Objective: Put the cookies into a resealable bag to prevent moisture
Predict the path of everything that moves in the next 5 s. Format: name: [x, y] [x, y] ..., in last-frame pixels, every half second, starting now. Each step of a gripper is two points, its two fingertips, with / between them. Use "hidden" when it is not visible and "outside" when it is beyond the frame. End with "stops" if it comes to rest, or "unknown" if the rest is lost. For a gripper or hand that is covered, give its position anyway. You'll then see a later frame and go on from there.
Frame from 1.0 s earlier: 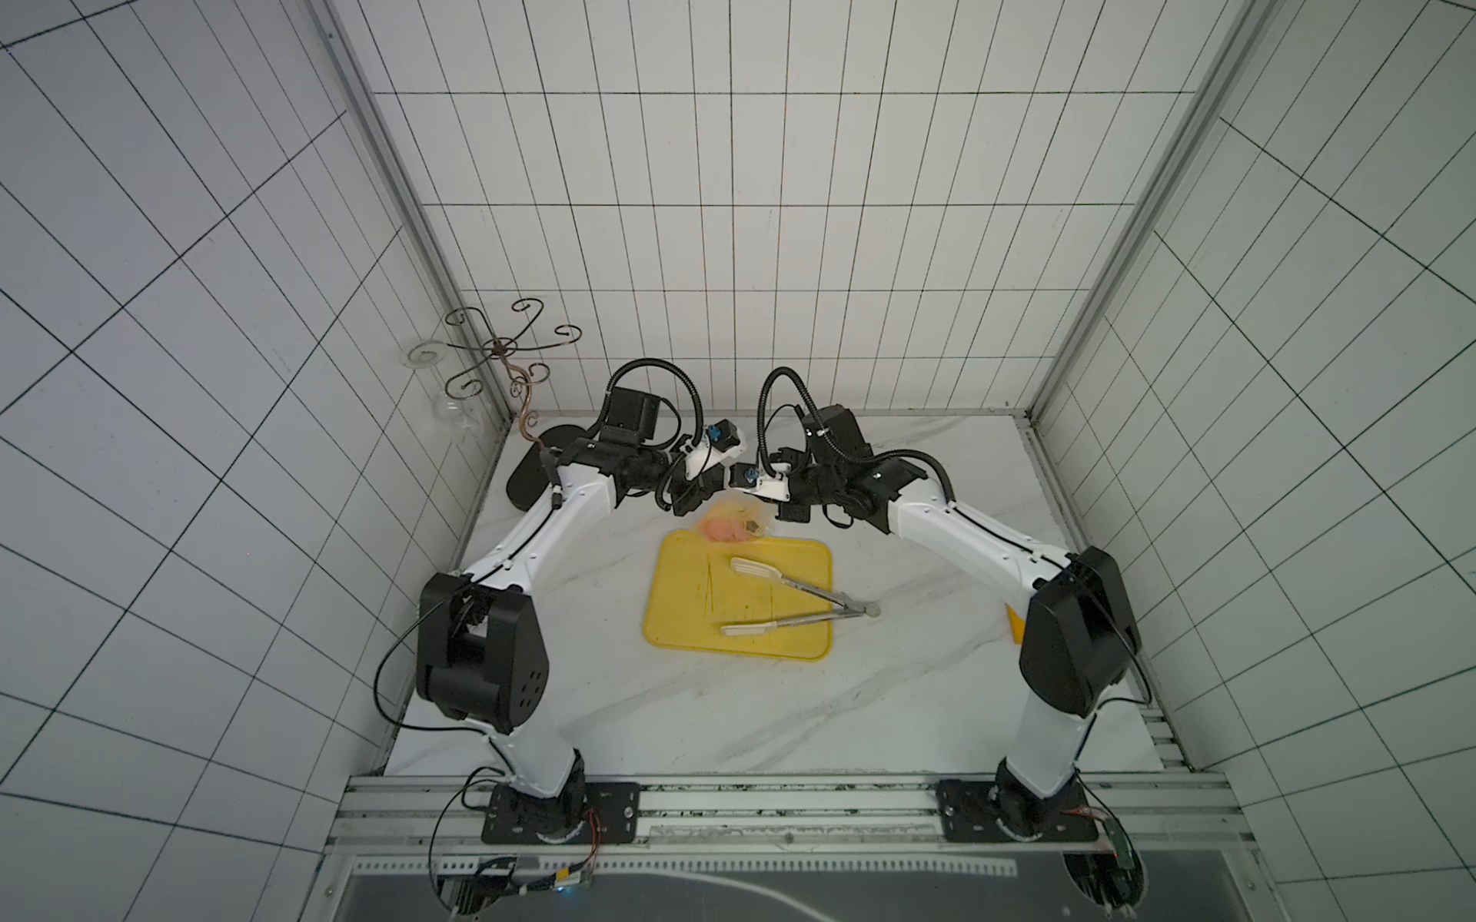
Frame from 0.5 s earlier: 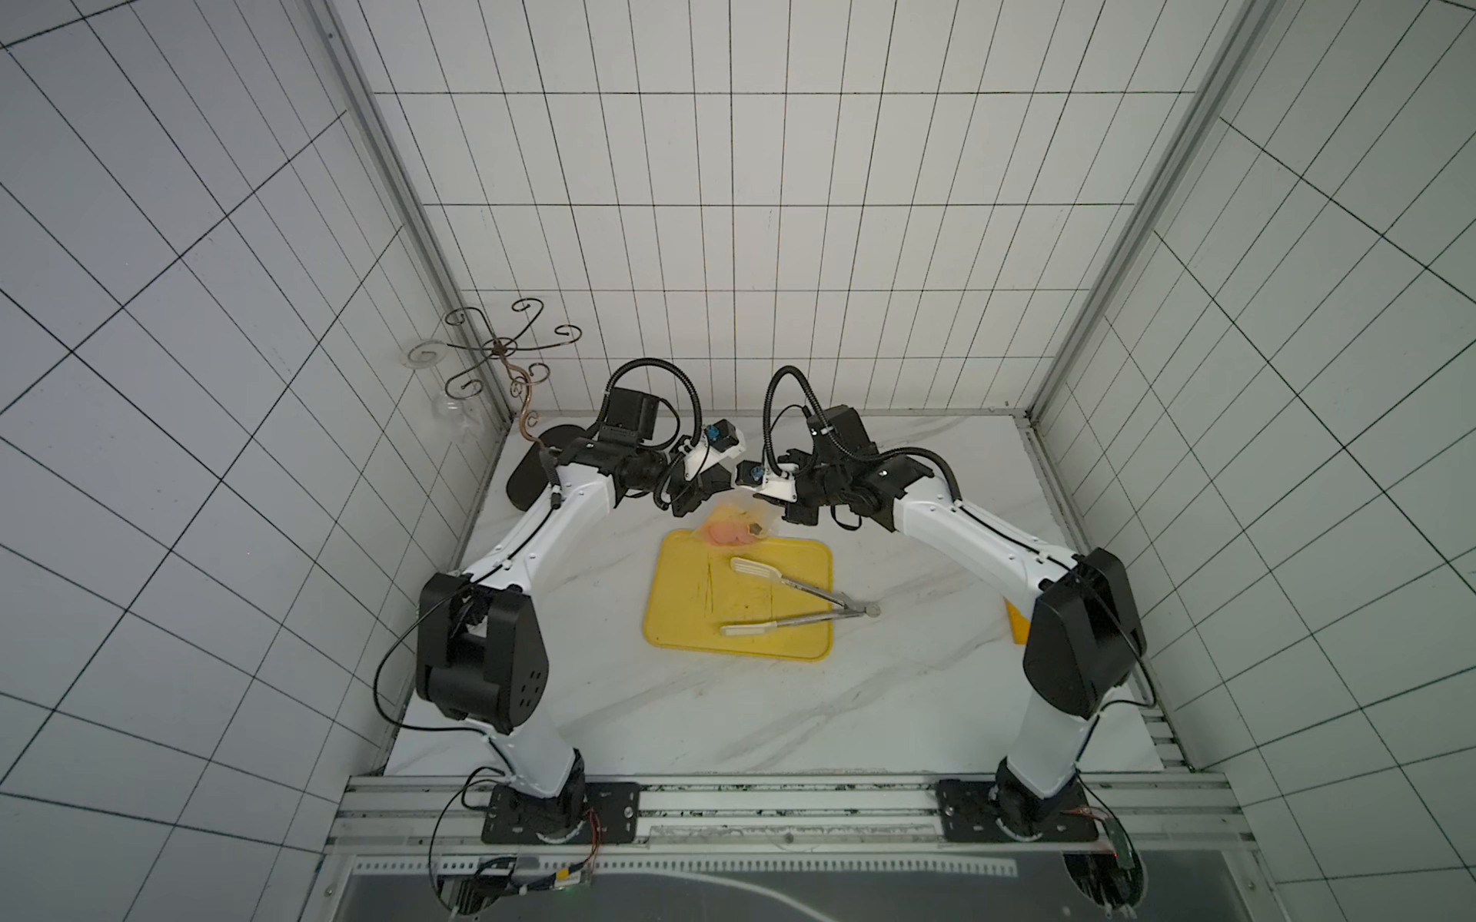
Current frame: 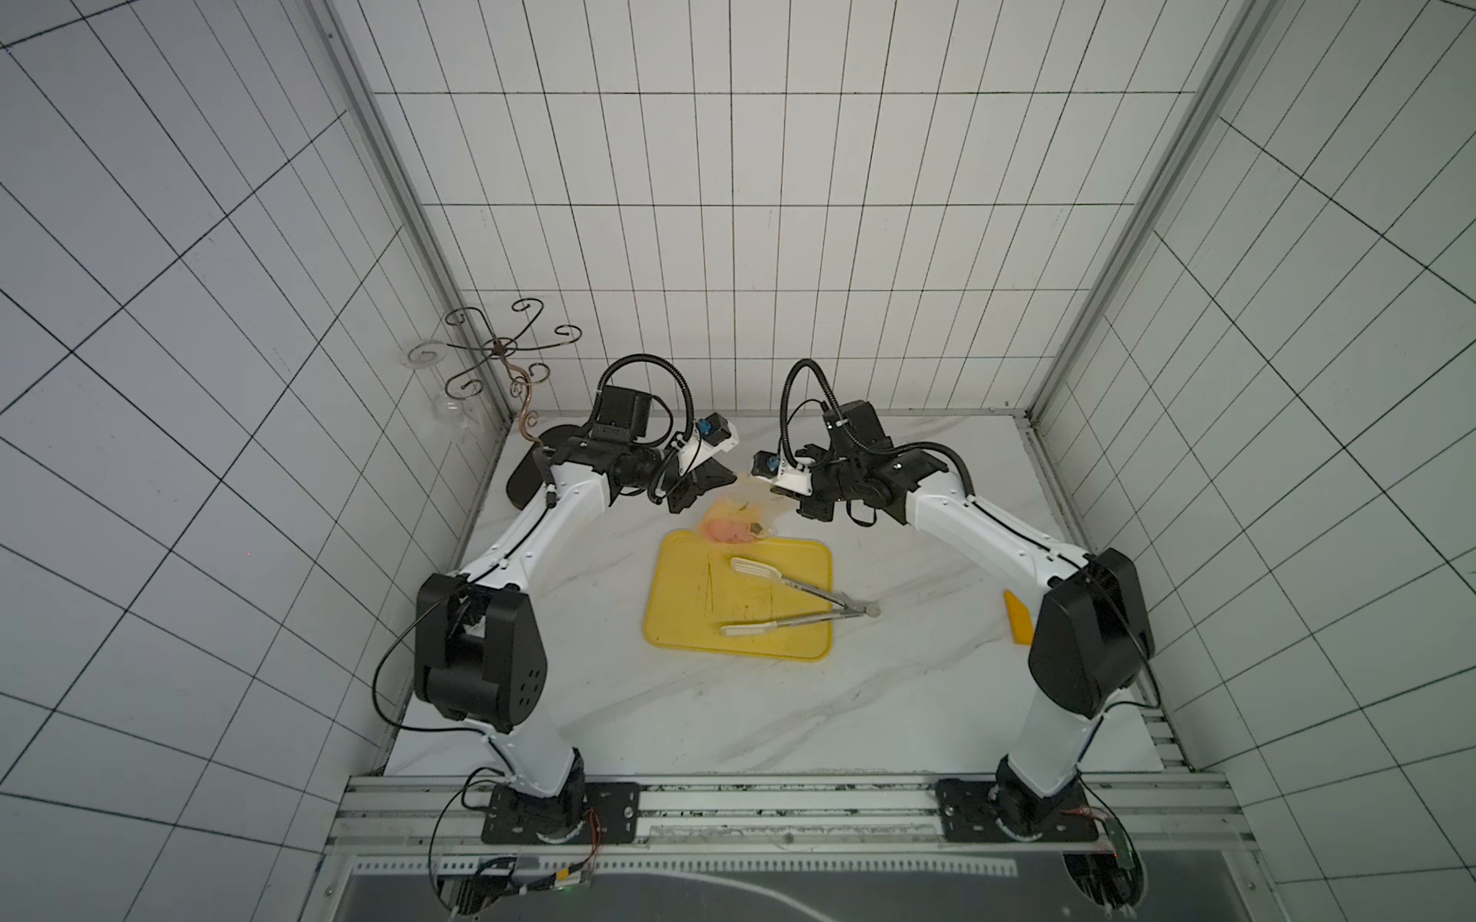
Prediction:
clear resealable bag of cookies: [738, 509] [743, 505] [747, 502] [750, 505] [766, 520] [779, 526] [779, 526] [777, 526] [761, 484] [758, 480] [755, 494]
robot's left gripper: [733, 478]/[734, 480] [732, 472]/[732, 474] [730, 469]/[730, 471] [728, 467]/[729, 468] [733, 459]/[740, 479] [763, 483]/[775, 515] [776, 512]/[792, 543] [755, 519]/[756, 520] [742, 445]/[743, 446] [742, 449]/[745, 453] [645, 432]/[685, 450]
robot's right gripper: [775, 489]/[776, 484] [789, 485]/[790, 482] [803, 487]/[804, 485] [818, 493]/[818, 491] [823, 498]/[823, 497] [819, 485]/[820, 484] [819, 489]/[820, 488] [818, 490]/[819, 489] [822, 455]/[823, 453] [818, 463]/[822, 457] [883, 439]/[931, 411]

